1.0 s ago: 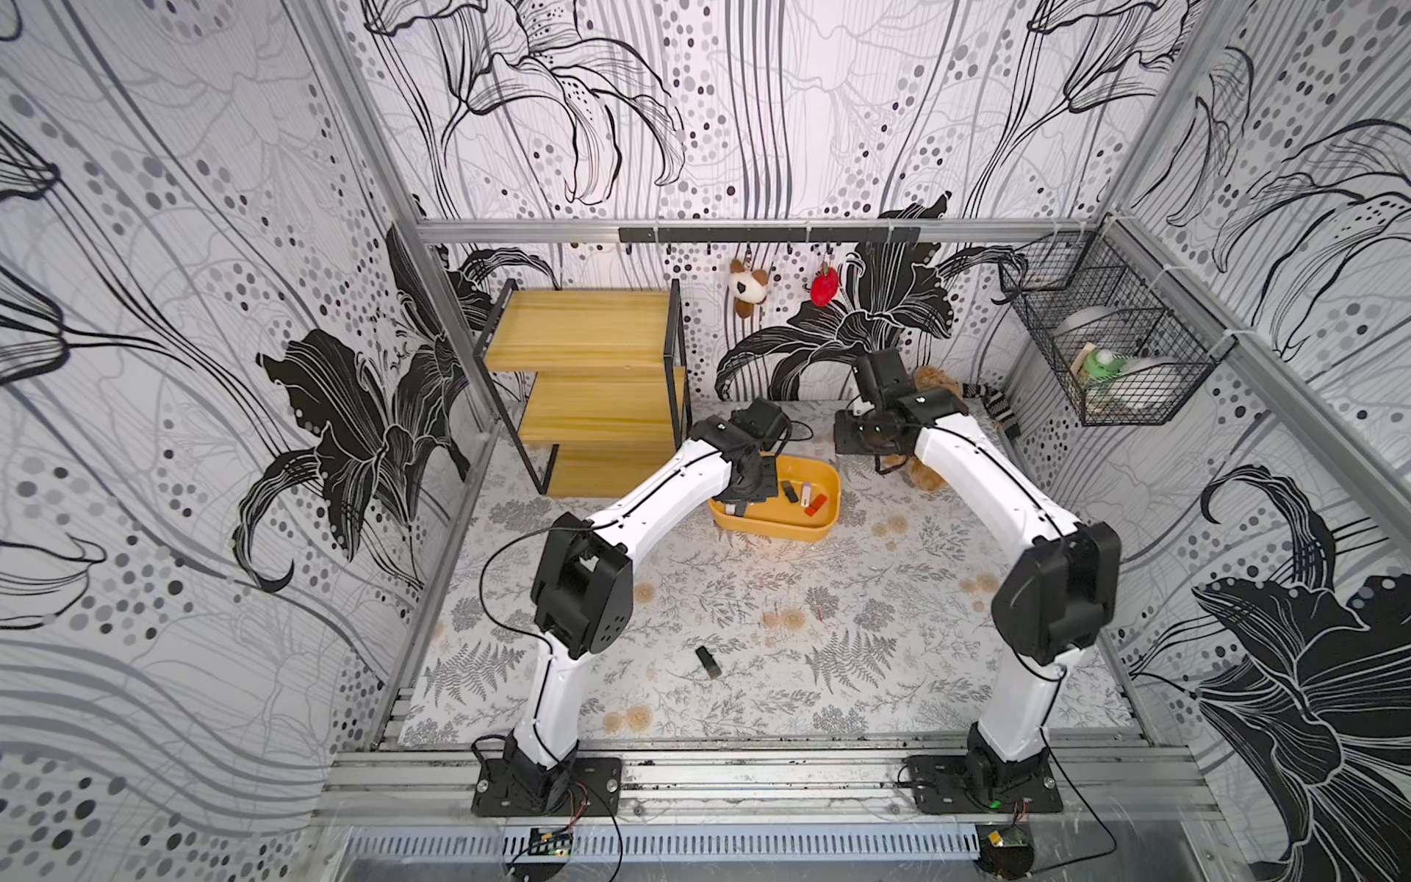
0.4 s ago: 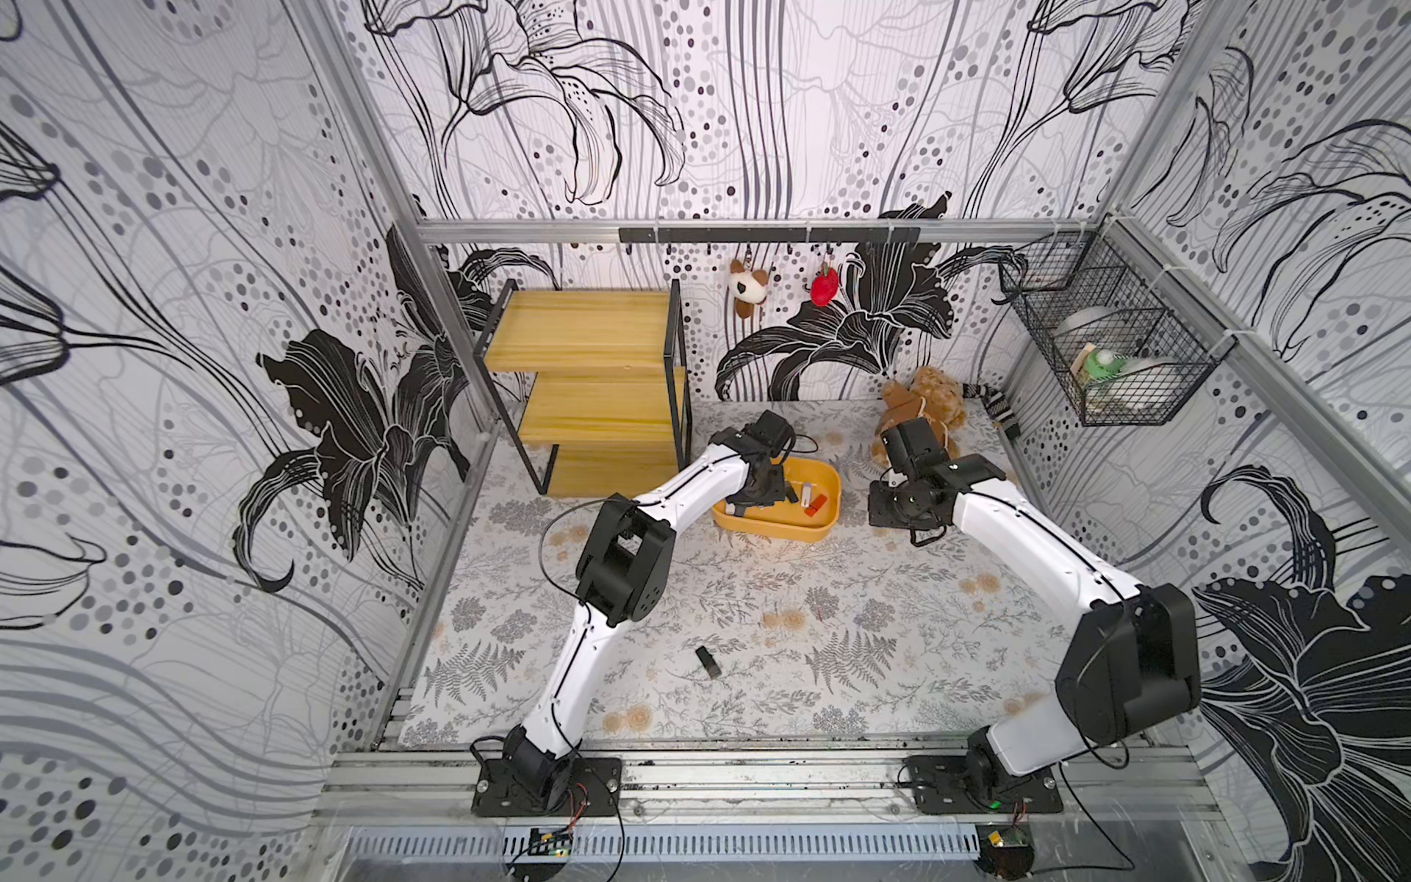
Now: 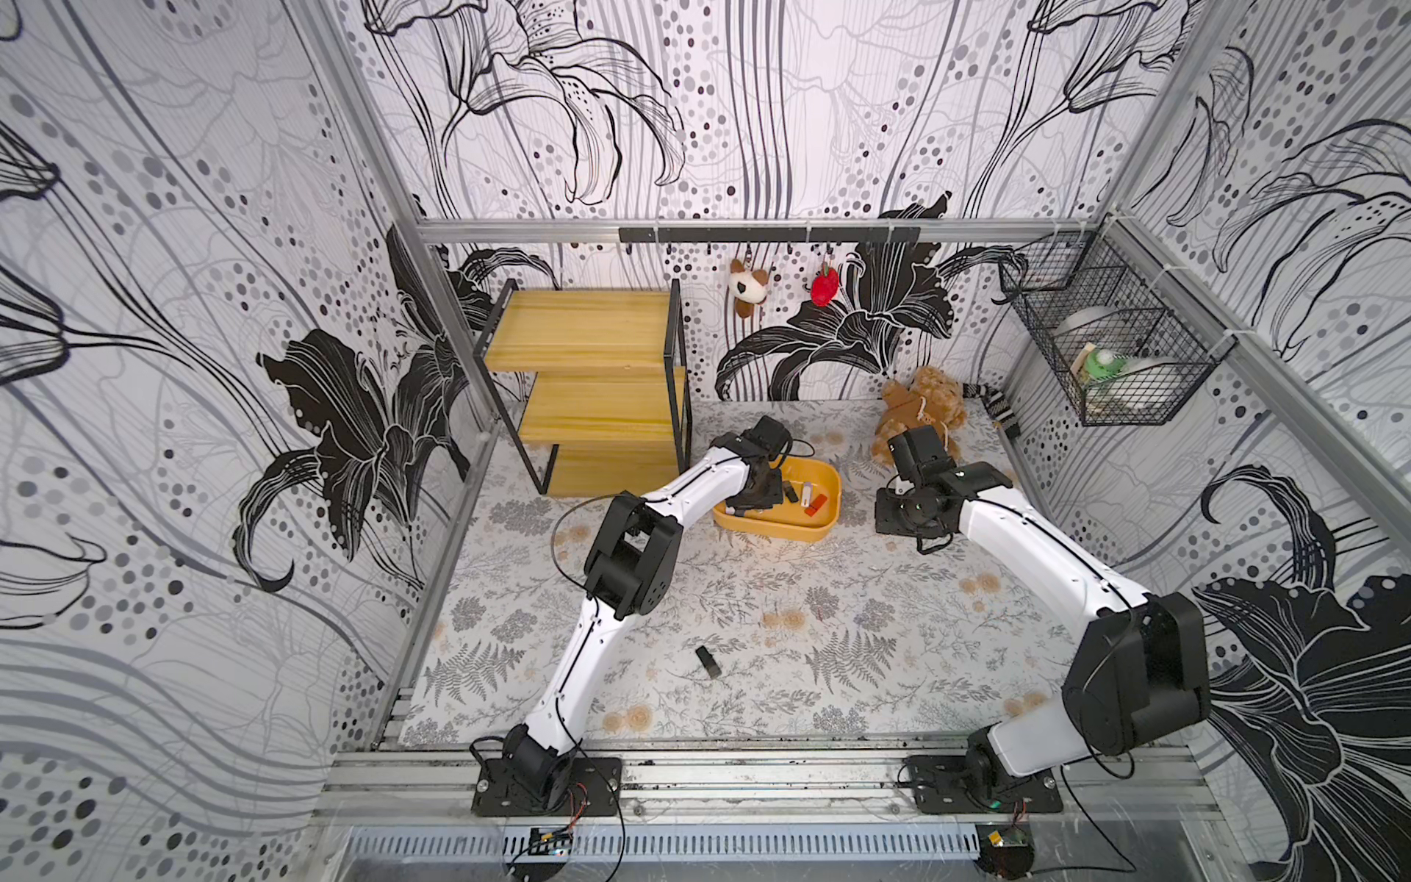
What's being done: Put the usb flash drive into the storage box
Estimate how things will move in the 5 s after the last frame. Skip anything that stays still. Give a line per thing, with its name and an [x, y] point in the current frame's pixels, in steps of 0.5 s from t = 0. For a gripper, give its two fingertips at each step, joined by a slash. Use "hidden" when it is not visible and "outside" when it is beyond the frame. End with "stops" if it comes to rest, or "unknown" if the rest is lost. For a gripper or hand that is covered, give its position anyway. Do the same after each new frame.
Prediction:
robot's left gripper: [748, 497]/[756, 497] [746, 497]/[762, 496] [736, 437]/[760, 432] [637, 532]/[667, 522] [571, 555]/[606, 538] [571, 557]/[605, 541] [570, 562]/[605, 546] [571, 563]/[606, 548] [577, 567]/[611, 552] stops
robot's right gripper: [879, 519]/[905, 522] [879, 519]/[905, 522] [854, 575]/[881, 576] [724, 640]/[748, 628] [699, 665]/[723, 650] [698, 669]/[721, 654] [705, 667]/[718, 659] [715, 654]/[725, 648] [756, 512]/[766, 509] [777, 485]/[786, 482] [779, 501]/[787, 498]

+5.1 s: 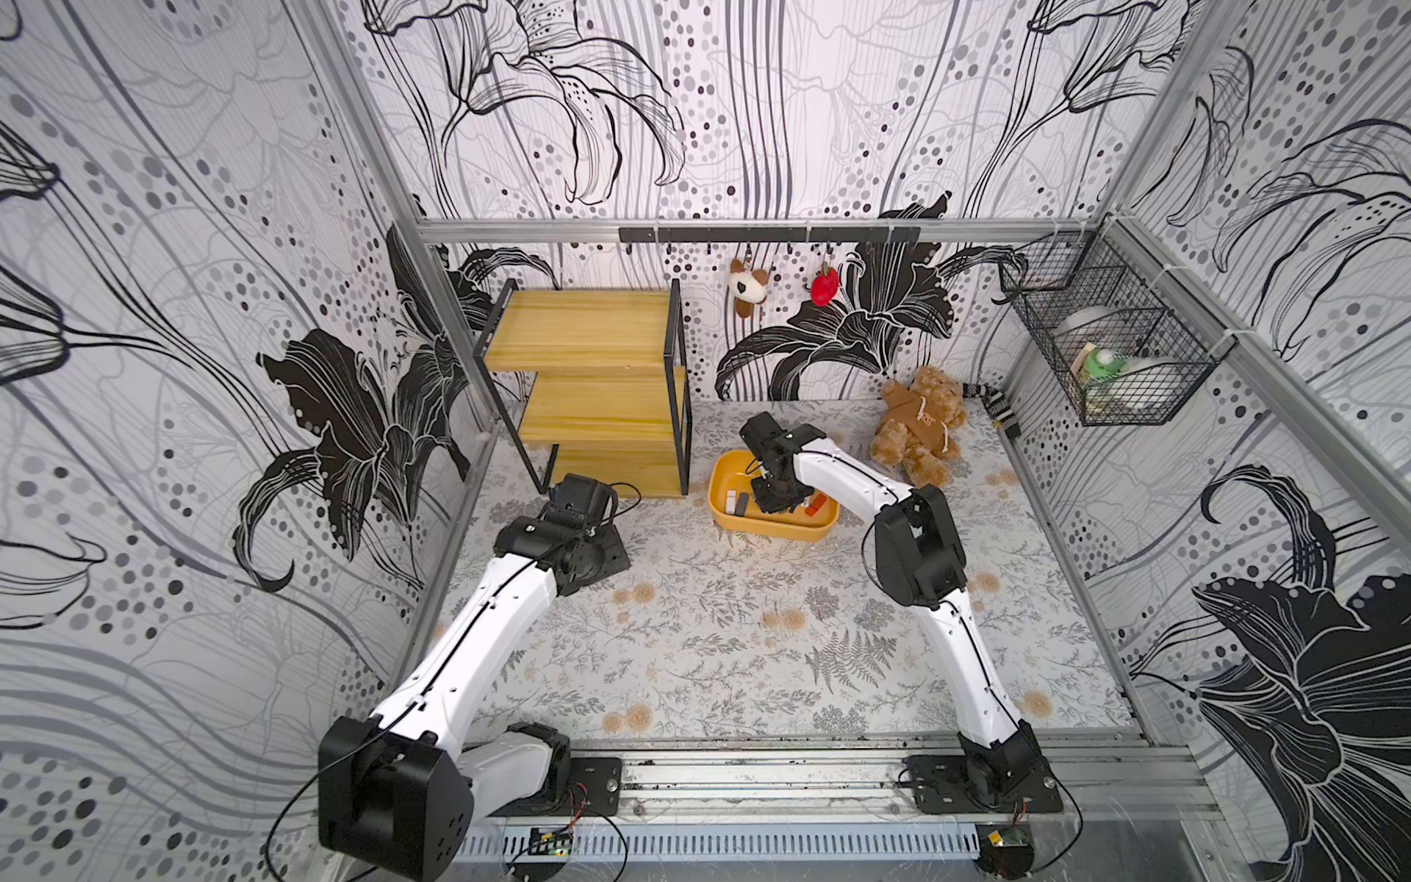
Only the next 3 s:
robot's left gripper: [584, 570]/[617, 555] [585, 568]/[618, 554] [570, 549]/[624, 527] [540, 559]/[595, 542] [537, 522]/[591, 506] stops
robot's right gripper: [779, 502]/[787, 499] [772, 501]/[791, 494] [795, 457]/[824, 450] [856, 534]/[913, 528] [931, 548]/[989, 558] [933, 533]/[990, 544] [922, 536]/[979, 540]

